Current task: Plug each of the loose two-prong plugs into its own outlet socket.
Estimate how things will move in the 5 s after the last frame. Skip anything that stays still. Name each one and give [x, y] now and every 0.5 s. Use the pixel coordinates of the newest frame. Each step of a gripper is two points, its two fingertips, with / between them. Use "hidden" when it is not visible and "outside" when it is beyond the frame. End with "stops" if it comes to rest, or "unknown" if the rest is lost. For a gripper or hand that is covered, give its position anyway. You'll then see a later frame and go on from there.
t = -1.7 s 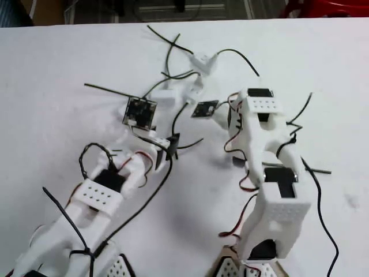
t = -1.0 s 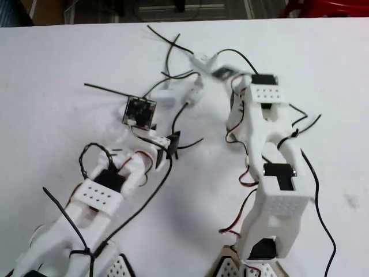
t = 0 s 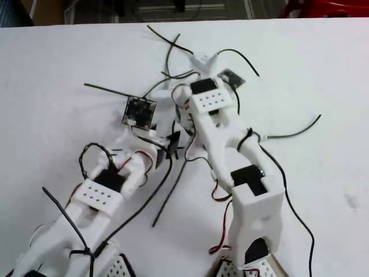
white outlet socket with black cord: [195, 147] [199, 150] [203, 154] stops
white two-prong plug with black cord: [251, 137] [251, 137] [251, 137] hidden hidden hidden hidden hidden hidden [229, 152] [229, 152]
left gripper: [172, 134]/[180, 132] [172, 134]/[180, 132] [172, 134]/[180, 132] [172, 133]/[180, 131] [172, 133]/[180, 131] [172, 133]/[180, 131] [172, 133]/[180, 131] [172, 133]/[180, 131] [172, 133]/[180, 131] [172, 134]/[180, 131] [186, 144]/[195, 144]
right gripper: [187, 136]/[204, 144] [211, 136]/[225, 137] [235, 136]/[247, 129] [248, 140]/[255, 129] [256, 145]/[264, 134] [263, 146]/[270, 135] [269, 146]/[277, 135] [268, 143]/[278, 134] [264, 138]/[275, 132] [238, 142]/[265, 147] [297, 129]/[320, 137]

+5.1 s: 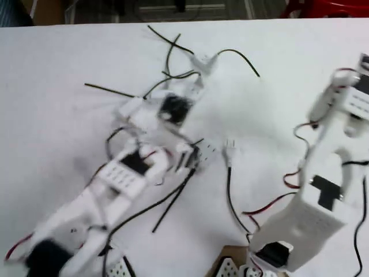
left gripper: [189, 147]/[198, 148] [231, 158]/[245, 163] [224, 155]/[241, 161] [219, 153]/[237, 160] [218, 151]/[235, 160] [221, 153]/[237, 162] [226, 156]/[239, 164] [234, 161]/[245, 168] [242, 171]/[252, 182] [248, 136]/[261, 144] [220, 128]/[238, 140]
right gripper: [313, 126]/[334, 134] [323, 168]/[336, 171] [322, 171]/[335, 174] [321, 173]/[334, 176] [321, 173]/[334, 176] [321, 173]/[334, 176] [322, 173]/[335, 176] [326, 174]/[338, 177] [332, 176]/[344, 179] [338, 179]/[349, 182] [338, 179]/[349, 182]

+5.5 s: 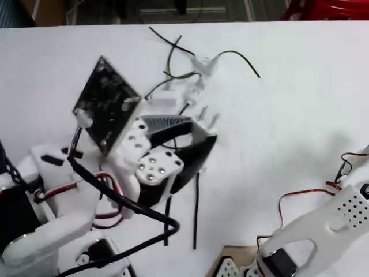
white two-prong plug with black cord: [204, 129] [204, 130] [204, 147] [221, 164] [221, 164] [222, 165] [222, 165] hidden [223, 167] hidden [224, 167]
left gripper: [193, 119]/[216, 136] [195, 120]/[220, 133] [195, 138]/[220, 150] [212, 159]/[234, 171] [213, 159]/[234, 171] [213, 160]/[234, 172] [213, 160]/[234, 173] [215, 161]/[234, 173] [218, 161]/[234, 173] stops
right gripper: [338, 179]/[349, 182] [338, 179]/[349, 182] [337, 174]/[348, 178] [308, 110]/[320, 113] [278, 122]/[289, 121] [264, 151]/[272, 148] [220, 179]/[224, 175] [209, 153]/[214, 148] [254, 126]/[261, 122] [239, 119]/[245, 115] [242, 116]/[248, 111]

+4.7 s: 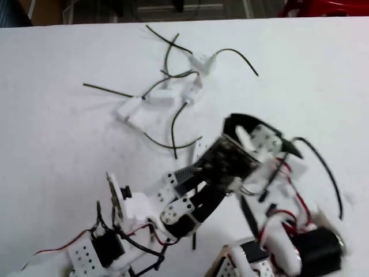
white two-prong plug with black cord: hidden [224, 167] [222, 165] [221, 163] [221, 163] [221, 163] [232, 172] [223, 162] [209, 142] [197, 121] hidden
left gripper: [219, 162]/[234, 173] [219, 161]/[234, 173] [217, 159]/[233, 171] [216, 158]/[231, 168] [216, 158]/[231, 168] [216, 158]/[231, 168] [229, 166]/[240, 181] [218, 158]/[231, 169] [203, 140]/[218, 146] [192, 125]/[207, 127] [195, 134]/[208, 138]
right gripper: [226, 118]/[232, 114] [252, 114]/[259, 109] [241, 96]/[248, 92] [229, 78]/[236, 74] [247, 88]/[255, 84] [231, 113]/[239, 109] [238, 116]/[246, 112] [263, 112]/[270, 108] [292, 129]/[300, 127] [309, 171]/[317, 170] [301, 192]/[307, 192]

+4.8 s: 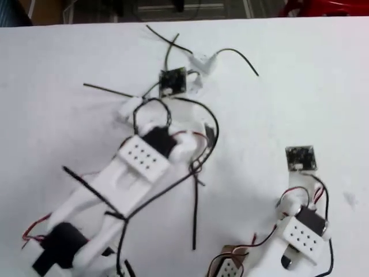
white outlet socket with black cord: [200, 154] [200, 154] [200, 154] [200, 154] [200, 154] [200, 154] [200, 154] [200, 154] [201, 158] [201, 162] [202, 162]
left gripper: [195, 132]/[208, 135] [196, 137]/[208, 142] [194, 141]/[206, 149] [187, 144]/[200, 156] [180, 146]/[194, 162] [176, 142]/[188, 165] [178, 134]/[201, 148] [179, 133]/[198, 145] [177, 138]/[191, 152] [178, 138]/[191, 154] [180, 133]/[194, 147]
right gripper: [302, 189]/[309, 189] [298, 196]/[305, 196] [295, 201]/[302, 201] [294, 201]/[301, 201] stops

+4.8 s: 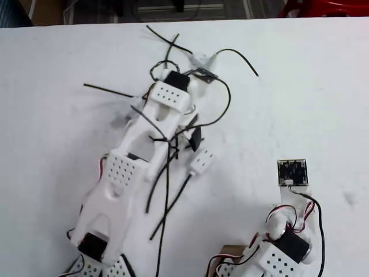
white two-prong plug with black cord: [187, 136] hidden hidden hidden [179, 127] [180, 127] [181, 127] [182, 127] hidden hidden hidden
left gripper: [180, 135]/[195, 151] [178, 129]/[192, 141] [176, 124]/[189, 132] [169, 122]/[181, 129] [170, 125]/[183, 137] [173, 125]/[190, 139] [177, 126]/[196, 141] [180, 126]/[198, 139] [180, 123]/[193, 132] [200, 126]/[212, 134] [219, 126]/[231, 134]

